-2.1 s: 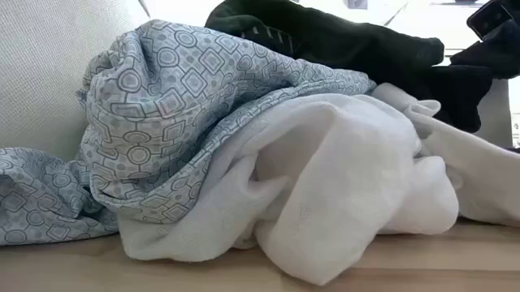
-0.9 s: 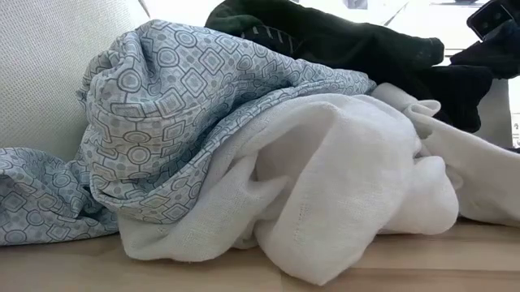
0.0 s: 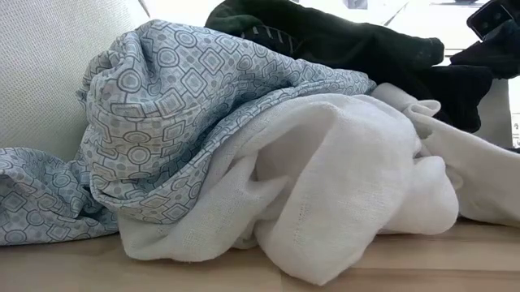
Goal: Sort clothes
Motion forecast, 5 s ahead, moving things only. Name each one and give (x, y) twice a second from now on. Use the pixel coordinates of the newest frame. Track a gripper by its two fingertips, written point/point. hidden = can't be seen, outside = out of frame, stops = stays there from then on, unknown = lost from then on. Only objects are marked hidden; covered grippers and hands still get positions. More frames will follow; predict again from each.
dark blue plaid garment: hidden hidden hidden hidden hidden hidden hidden hidden hidden (192, 16) (208, 7)
left gripper: outside outside outside outside outside (170, 43)/(202, 38) (176, 51)/(208, 46) (182, 42)/(205, 38) (185, 29)/(201, 25) (188, 16)/(197, 13) outside

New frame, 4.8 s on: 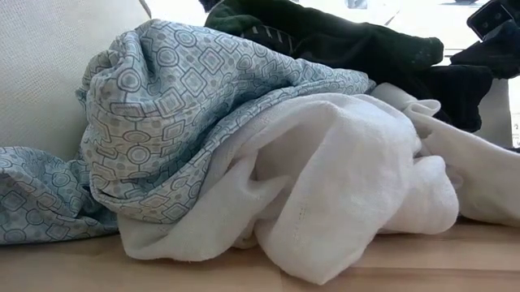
dark blue plaid garment: (211, 5) (201, 11) (174, 8) (174, 11) stops

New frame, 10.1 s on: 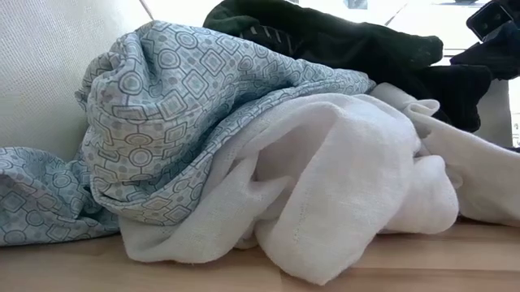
light blue patterned garment: (163, 127) (187, 127) (192, 128) (192, 128) (192, 128) (191, 128) (189, 128) (188, 128) (185, 129) (174, 135) (170, 138)
white garment: (321, 185) (345, 182) (350, 183) (350, 183) (350, 183) (350, 183) (348, 183) (346, 182) (342, 181) (322, 175) (318, 174)

